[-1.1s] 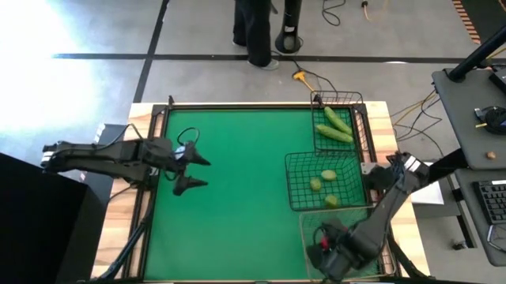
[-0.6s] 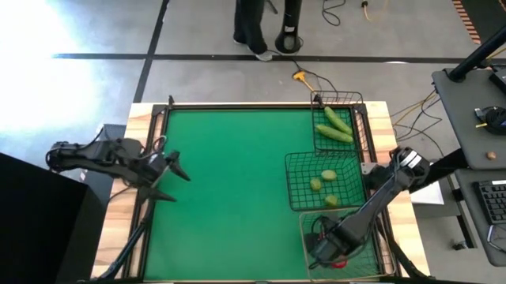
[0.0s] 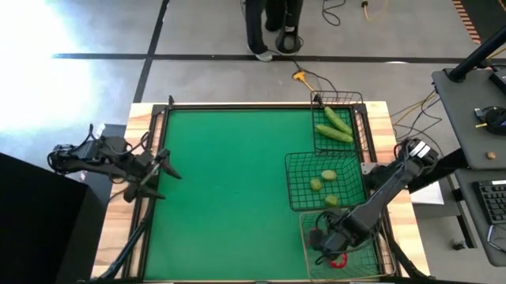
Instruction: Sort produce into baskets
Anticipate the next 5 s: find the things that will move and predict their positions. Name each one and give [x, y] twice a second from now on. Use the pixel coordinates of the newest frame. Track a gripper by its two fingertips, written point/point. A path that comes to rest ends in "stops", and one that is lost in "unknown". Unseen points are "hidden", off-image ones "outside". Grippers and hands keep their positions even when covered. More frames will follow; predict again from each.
robot's left gripper: [181, 180]/[166, 199] [180, 174]/[167, 192] [187, 175]/[178, 193] [190, 165]/[184, 185] [194, 165]/[191, 185] [194, 169]/[190, 188] [194, 168]/[190, 188] [197, 167]/[193, 188] [201, 168]/[198, 190] stops
robot's right gripper: [322, 246]/[342, 242] [309, 234]/[328, 233] [244, 191]/[249, 183] [228, 183]/[228, 164] [216, 153]/[222, 137] [253, 158]/[255, 137] [306, 165]/[303, 143] [314, 156]/[315, 141] [329, 173]/[326, 152] [321, 176]/[320, 156] [319, 179]/[318, 159]

